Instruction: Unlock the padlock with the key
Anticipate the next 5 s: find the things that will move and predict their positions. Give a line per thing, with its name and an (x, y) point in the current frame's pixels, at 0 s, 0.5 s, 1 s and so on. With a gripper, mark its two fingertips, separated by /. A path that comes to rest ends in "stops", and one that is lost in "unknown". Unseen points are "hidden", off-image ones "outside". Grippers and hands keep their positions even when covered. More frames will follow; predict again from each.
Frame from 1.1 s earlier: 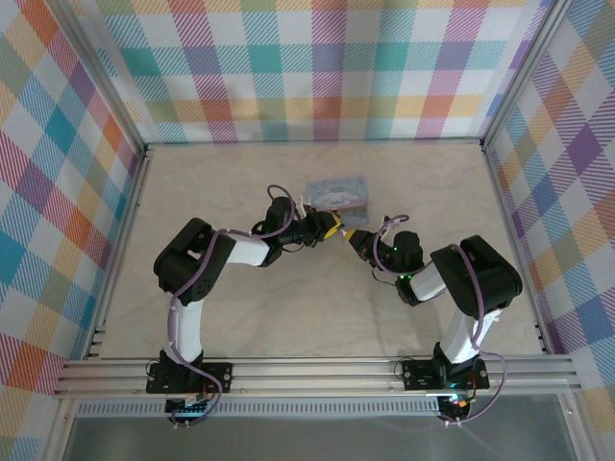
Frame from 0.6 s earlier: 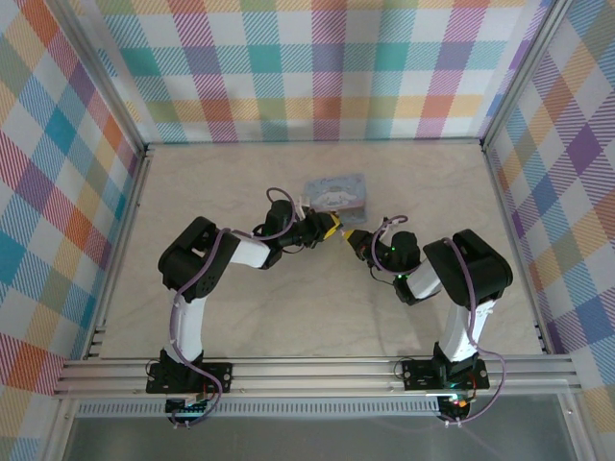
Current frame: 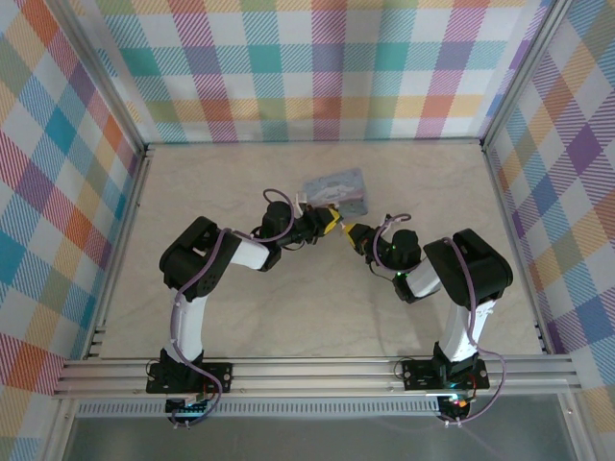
light blue tin box: (336, 195) (338, 196) (339, 198) (344, 205) (346, 206) (348, 208) (348, 210) (348, 211) (349, 213) (350, 214) (352, 219)
robot's left gripper: (339, 218)/(339, 217) (339, 215)/(340, 214) (338, 213)/(339, 212) (339, 230)/(340, 229) (339, 232)/(340, 231) (339, 233)/(340, 232) (339, 234)/(340, 233) (327, 246)/(331, 241) (300, 211)/(307, 206) (311, 205)/(318, 200) (314, 209)/(320, 205)
robot's right gripper: (346, 227)/(346, 228) (345, 219)/(345, 220) (343, 217)/(343, 217) (349, 227)/(353, 233) (339, 236)/(350, 237) (337, 243)/(349, 239) (341, 241)/(342, 241) (339, 254)/(339, 254) (338, 256)/(338, 256) (338, 255)/(339, 255) (321, 243)/(322, 242)

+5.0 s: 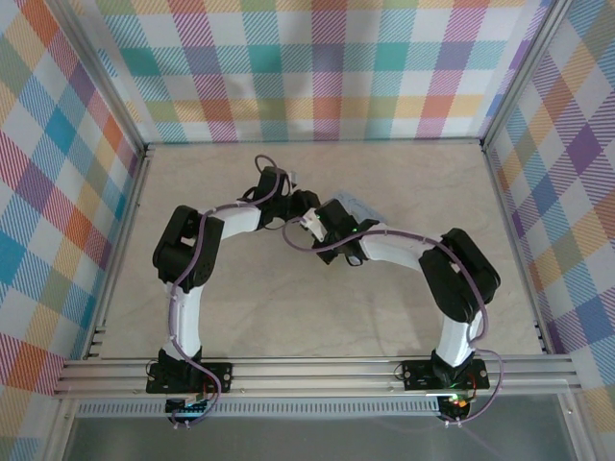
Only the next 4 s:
robot's left gripper: (314, 209)/(320, 204) (287, 212)/(294, 207) (253, 235)/(277, 221) (228, 251)/(257, 237) (226, 257)/(255, 242) (226, 245)/(257, 232) (200, 216)/(235, 211) (188, 232)/(221, 227) (197, 230)/(229, 228)
robot's right gripper: (321, 243)/(321, 242) (333, 247)/(334, 247) (319, 261)/(319, 261) (298, 278)/(299, 278) (287, 285)/(292, 280) (303, 243)/(332, 230) (399, 214)/(435, 219) (415, 229)/(449, 233) (409, 221)/(441, 222)

